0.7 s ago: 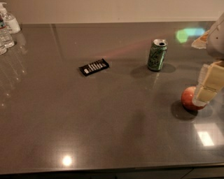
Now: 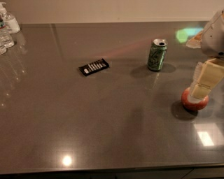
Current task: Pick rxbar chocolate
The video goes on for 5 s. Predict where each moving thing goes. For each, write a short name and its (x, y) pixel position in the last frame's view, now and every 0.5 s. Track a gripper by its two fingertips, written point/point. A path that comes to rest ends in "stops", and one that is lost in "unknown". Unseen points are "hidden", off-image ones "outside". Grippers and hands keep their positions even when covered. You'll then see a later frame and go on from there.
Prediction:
robot gripper: (193, 101)/(187, 45) (179, 94)/(173, 43) (163, 88)/(156, 41) (146, 83)/(138, 39) (134, 82)/(125, 42) (126, 82)/(116, 46) (120, 81)/(111, 48) (115, 80)/(105, 49) (109, 79)/(100, 49) (104, 78)/(95, 50) (102, 78)/(93, 51)

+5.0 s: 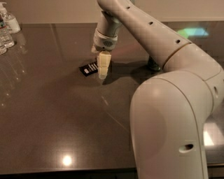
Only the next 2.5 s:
black RXBAR chocolate bar: (94, 67) (94, 68) (94, 69) (95, 67) (96, 62) (97, 58)
robot gripper: (102, 78)/(93, 51) (99, 76)/(93, 59) (97, 74)/(93, 64) (97, 70)/(94, 64) (98, 64)/(96, 58) (99, 60)/(97, 54)

